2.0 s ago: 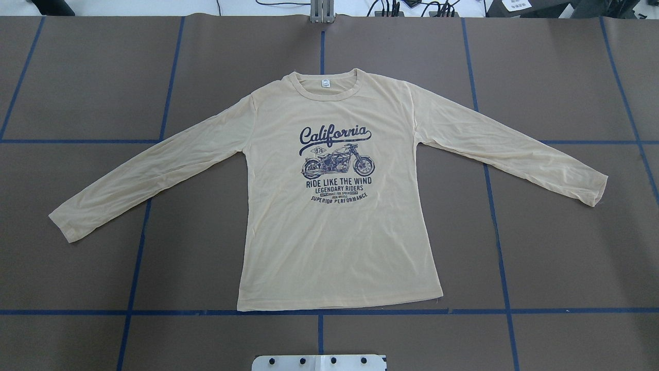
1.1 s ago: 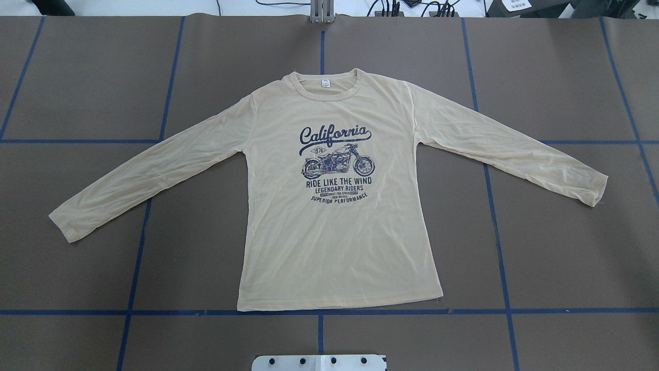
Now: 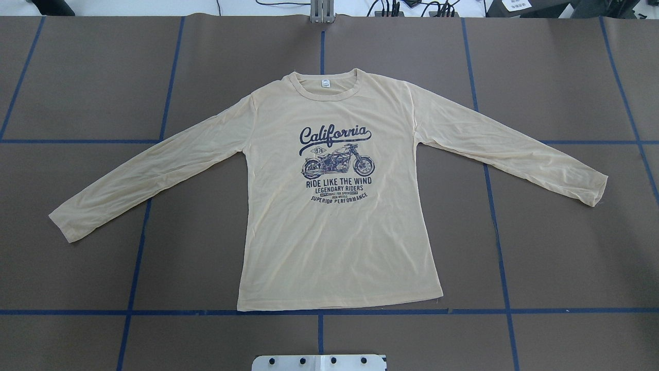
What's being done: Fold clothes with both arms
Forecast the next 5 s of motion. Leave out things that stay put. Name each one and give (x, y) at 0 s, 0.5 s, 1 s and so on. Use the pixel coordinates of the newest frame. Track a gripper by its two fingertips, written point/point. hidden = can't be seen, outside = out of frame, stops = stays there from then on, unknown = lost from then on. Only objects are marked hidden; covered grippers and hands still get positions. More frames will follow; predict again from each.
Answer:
cream long-sleeve printed shirt: (332, 185) (332, 185) (332, 185) (332, 185) (332, 185) (332, 185) (332, 185) (327, 186) (319, 188) (310, 189) (306, 191)
robot's right gripper: outside (603, 169)/(637, 165) (593, 180)/(622, 176) (588, 175)/(607, 173) (590, 173)/(601, 172) (595, 173)/(596, 173) (577, 139)/(578, 139) (502, 87)/(503, 87) (380, 82)/(380, 82) (281, 91)/(282, 91) (234, 110)/(236, 111)

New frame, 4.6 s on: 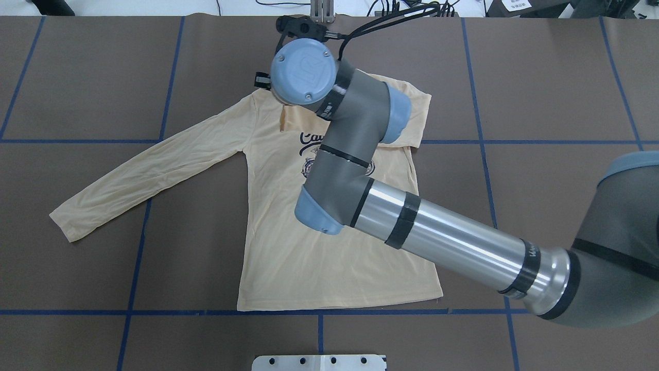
robot's left gripper: outside outside outside outside outside outside/(24, 172) (18, 183)/(52, 189) (37, 186)/(67, 190) (50, 197)/(75, 200) (49, 205)/(74, 209) (52, 210)/(73, 213)
robot's right gripper: (273, 93)/(274, 93) (231, 111)/(234, 112) (210, 97)/(241, 103) (261, 64)/(304, 72) (384, 71)/(426, 73) (522, 102)/(563, 95) (627, 150)/outside (645, 158)/outside stops

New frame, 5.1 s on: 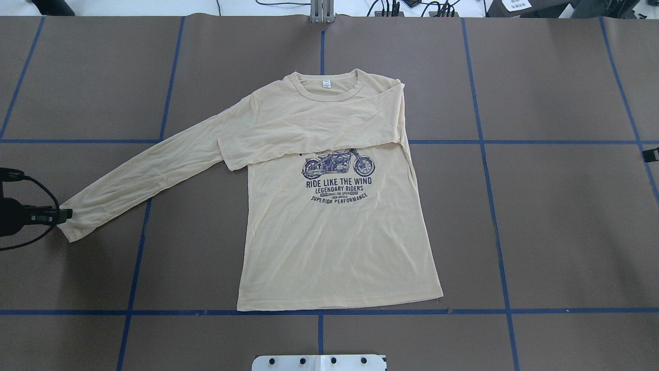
cream long-sleeve printed shirt: (305, 192) (304, 192) (304, 192) (309, 192) (317, 192) (325, 193) stops
robot's left gripper: (53, 211)/(73, 213) (60, 213)/(65, 213) (62, 209)/(63, 209) (118, 176)/(119, 176) (210, 134)/(212, 134) (297, 101)/(298, 101) (354, 91)/(356, 90) (372, 98)/(378, 94) (379, 87)/(404, 66) (336, 116)/(374, 103) (256, 153)/(295, 148)
robot's right gripper: (645, 156)/outside (644, 155)/outside (643, 154)/outside (644, 155)/outside (644, 155)/outside (642, 153)/outside (641, 151)/outside (640, 151)/outside (637, 146)/outside (611, 137)/(648, 134) (538, 161)/(575, 162)

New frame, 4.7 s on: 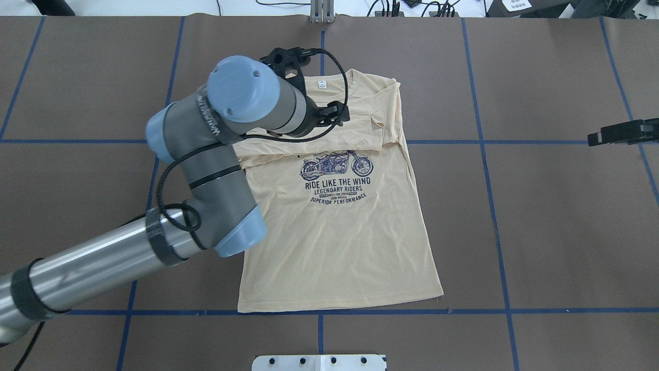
robot's left gripper: (302, 130)/(341, 121) (240, 168)/(279, 165) (215, 225)/(253, 225) (214, 269)/(250, 268) (227, 298)/(254, 297) (231, 306)/(253, 305) (234, 312)/(254, 312) (236, 316)/(255, 316) (236, 314)/(254, 314) (234, 305)/(251, 305) (234, 306)/(251, 306)
robot's right gripper: (588, 141)/(624, 140) (507, 180)/(545, 182) (462, 230)/(501, 230) (456, 239)/(497, 240) stops

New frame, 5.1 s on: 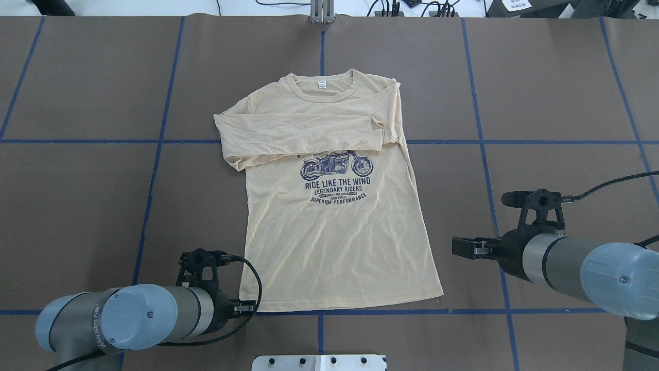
robot's left gripper: (235, 307)/(252, 306) (241, 307)/(255, 307) (248, 304)/(249, 304) (250, 303)/(251, 303) (252, 303)/(253, 303) (252, 303)/(253, 303) (252, 303)/(253, 303) (252, 304)/(253, 304) (253, 304)/(253, 304) (253, 304)/(254, 304) (252, 310)/(253, 310)
robot's right gripper: (454, 242)/(495, 241) (454, 242)/(495, 242) (449, 245)/(489, 245) (418, 259)/(459, 262) (407, 276)/(446, 278) (414, 285)/(439, 285) (418, 285)/(442, 285) (421, 285)/(445, 285) (423, 286)/(444, 285) (432, 285)/(433, 285) (426, 287)/(427, 287)

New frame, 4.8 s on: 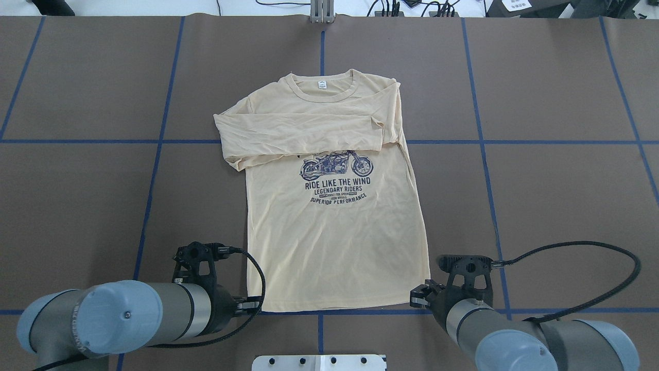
cream long-sleeve printed shirt: (328, 194) (325, 229) (323, 252) (319, 216) (318, 198) (317, 190) stops
robot's left gripper: (253, 305)/(254, 304) (240, 329)/(241, 329) (224, 340)/(226, 340) (238, 260)/(239, 260) (228, 193)/(229, 193) (228, 152)/(229, 152) (230, 145)/(231, 145) (229, 145)/(230, 145) (213, 142)/(243, 144) (210, 184)/(247, 184) (230, 232)/(264, 231)
robot's right gripper: (428, 284)/(429, 284) (428, 315)/(429, 315) (439, 329)/(441, 329) (410, 246)/(411, 247) (402, 170)/(404, 170) (399, 133)/(400, 134) (387, 127)/(387, 127) (389, 124)/(390, 124) (383, 111)/(411, 117) (388, 111)/(426, 118) (388, 111)/(426, 117)

